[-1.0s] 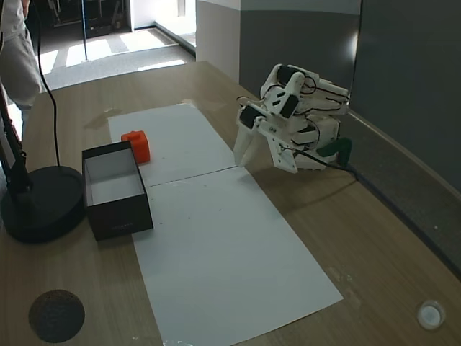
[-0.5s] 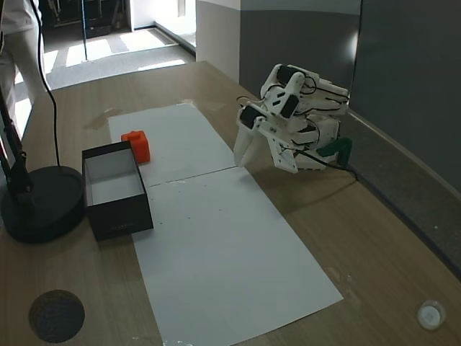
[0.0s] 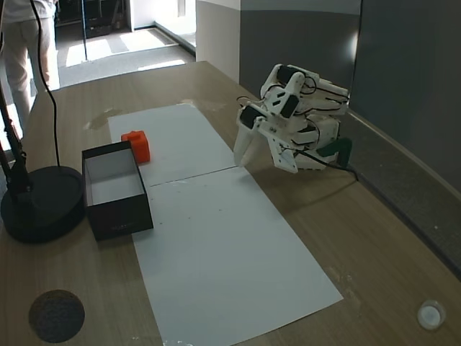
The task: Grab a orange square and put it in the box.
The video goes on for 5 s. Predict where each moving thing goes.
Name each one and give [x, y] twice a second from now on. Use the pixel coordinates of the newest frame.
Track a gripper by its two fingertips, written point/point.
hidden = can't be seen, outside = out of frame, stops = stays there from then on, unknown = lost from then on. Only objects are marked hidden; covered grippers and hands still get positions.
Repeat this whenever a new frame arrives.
orange cube: [136, 148] [136, 148] [136, 148] [136, 148] [136, 146] [133, 139] [130, 132] [126, 115] [122, 97] [120, 131] [117, 165]
white robot gripper: [237, 164]/[241, 166] [233, 164]/[238, 167] [192, 152]/[206, 155] [151, 140]/[174, 143] [118, 132]/[147, 135] [117, 133]/[143, 137] [116, 135]/[138, 139] [113, 118]/[138, 123] [110, 101]/[137, 107] [125, 87]/[145, 93] [140, 73]/[153, 78]

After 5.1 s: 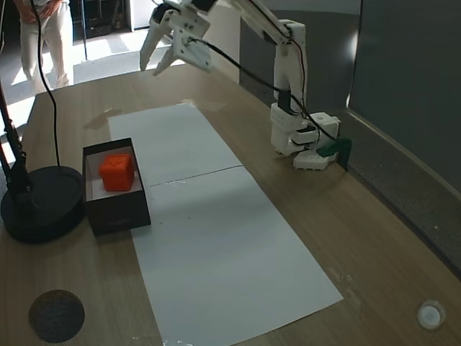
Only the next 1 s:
white robot gripper: [143, 70]/[154, 75] [209, 51]/[212, 55] [214, 81]/[215, 86]

